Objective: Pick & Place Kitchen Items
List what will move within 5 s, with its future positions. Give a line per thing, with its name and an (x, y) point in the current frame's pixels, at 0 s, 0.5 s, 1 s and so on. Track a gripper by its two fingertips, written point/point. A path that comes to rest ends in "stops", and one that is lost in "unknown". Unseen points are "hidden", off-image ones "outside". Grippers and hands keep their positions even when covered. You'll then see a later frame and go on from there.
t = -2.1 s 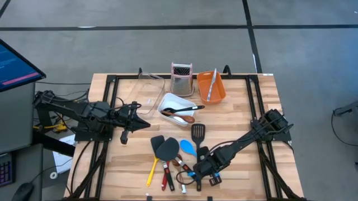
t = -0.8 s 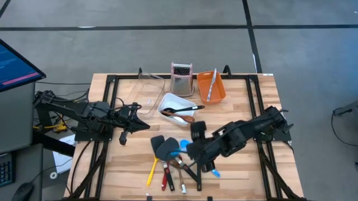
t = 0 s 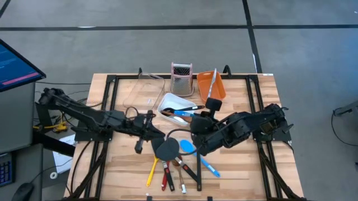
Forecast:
small blue plastic spoon: (190, 115) (178, 130) (180, 116) (182, 103) (183, 90) (202, 86) (217, 85) (211, 96) (208, 102) stops
robot's left gripper: (165, 136)/(165, 136) (161, 138)/(161, 138) (146, 141)/(146, 141) (147, 143)/(147, 143) (152, 131)/(152, 131) (155, 121)/(155, 122) (155, 122)/(155, 122) (157, 116)/(157, 116) (182, 103)/(182, 103) (197, 97)/(198, 100) (202, 96)/(203, 104)
robot's right gripper: (193, 115)/(193, 114) (180, 130)/(180, 128) (176, 121)/(176, 119) (182, 101)/(182, 100) (184, 92)/(184, 91) (195, 91)/(195, 89) (217, 86)/(217, 85) (210, 100)/(210, 99) (205, 104)/(205, 103) stops

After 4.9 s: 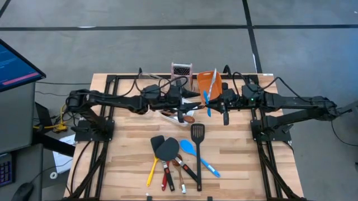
small blue plastic spoon: (208, 104) (208, 104) (208, 104) (207, 103) (207, 99) (194, 97) (183, 98) (179, 101) (177, 102) (175, 103) (176, 105)
robot's left gripper: (201, 95)/(202, 103) (209, 93)/(210, 101) (209, 97)/(210, 100) (209, 98)/(209, 99) (209, 93)/(209, 95) (200, 89)/(200, 90) (188, 92)/(188, 93) (186, 95)/(186, 96) (183, 96)/(183, 97) (182, 98)/(182, 99) (184, 100)/(185, 103)
robot's right gripper: (205, 105)/(205, 104) (205, 105)/(205, 104) (205, 104)/(205, 103) (205, 104)/(205, 103) (205, 107)/(205, 99) (217, 102)/(217, 94) (219, 96)/(220, 89) (216, 97)/(217, 91) stops

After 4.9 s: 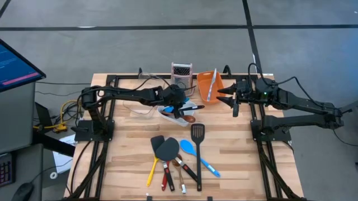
robot's left gripper: (184, 101)/(185, 103) (185, 93)/(188, 101) (182, 98)/(182, 102) (171, 100)/(171, 101) (157, 103)/(157, 103) (148, 111)/(148, 111) (140, 112)/(140, 112) (141, 116)/(141, 116) (141, 118)/(141, 118) (143, 118)/(143, 118) (153, 122)/(153, 123)
robot's right gripper: (216, 97)/(217, 91) (216, 97)/(217, 91) (216, 97)/(217, 92) (216, 96)/(217, 92) (216, 96)/(216, 93) (213, 93)/(213, 93) (201, 95)/(201, 95) (195, 108)/(195, 108) (193, 124)/(193, 124) (196, 150)/(196, 150) (200, 155)/(200, 155)

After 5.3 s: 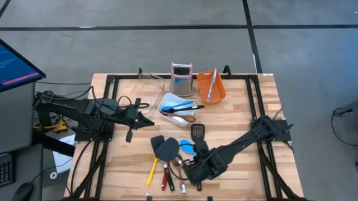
black slotted spatula: (199, 154) (199, 154) (199, 154) (198, 153) (197, 153) (195, 150) (190, 142) (185, 135) (181, 124) (177, 108) (172, 96)
robot's left gripper: (155, 124)/(155, 124) (153, 123)/(153, 123) (153, 123)/(153, 123) (153, 123)/(153, 123) (153, 123)/(153, 123) (153, 123)/(153, 123) (153, 123)/(153, 123) (153, 123)/(153, 123) (152, 122)/(152, 123) (152, 112)/(152, 112) (159, 103)/(159, 103)
robot's right gripper: (197, 159)/(197, 159) (199, 170)/(201, 169) (197, 169)/(202, 168) (197, 169)/(202, 169) (197, 170)/(201, 169) (198, 170)/(201, 169) (199, 168)/(202, 167) (190, 159)/(193, 158) (185, 145)/(188, 143) (181, 122)/(184, 121) (178, 108)/(181, 106)

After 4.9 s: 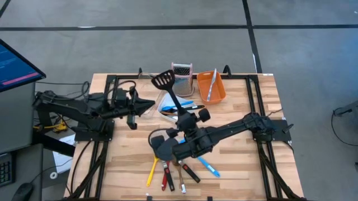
black slotted spatula: (173, 96) (168, 98) (166, 100) (166, 100) (166, 100) (165, 99) (163, 98) (159, 94) (147, 85) stops
robot's left gripper: (155, 102)/(155, 102) (164, 102)/(165, 105) (167, 96)/(168, 103) (171, 93)/(173, 100) (173, 98)/(173, 98) (173, 100)/(173, 100) (173, 98)/(173, 98) (167, 94)/(167, 94) (149, 81)/(149, 81) (148, 79)/(148, 79) (153, 84)/(153, 84)
robot's right gripper: (179, 109)/(182, 108) (177, 110)/(180, 108) (176, 110)/(179, 108) (176, 110)/(179, 108) (176, 110)/(179, 108) (175, 113)/(180, 109) (175, 122)/(185, 113) (185, 124)/(194, 114) stops

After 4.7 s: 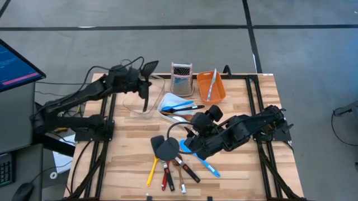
robot's left gripper: (151, 83)/(151, 83) (153, 84)/(153, 84) (153, 87)/(153, 87) (151, 84)/(152, 84) (149, 83)/(152, 84) (148, 77)/(150, 79) (144, 89)/(144, 89) (140, 111)/(140, 111) (139, 123)/(139, 123) (136, 130)/(136, 130) (133, 136)/(133, 137)
robot's right gripper: (185, 126)/(193, 116) (185, 126)/(194, 116) (184, 121)/(194, 111) (185, 120)/(194, 110) (185, 120)/(194, 110) (188, 123)/(196, 113) (188, 132)/(195, 121) (182, 134)/(188, 123) (178, 146)/(185, 135) (172, 154)/(175, 148) (174, 155)/(174, 154)

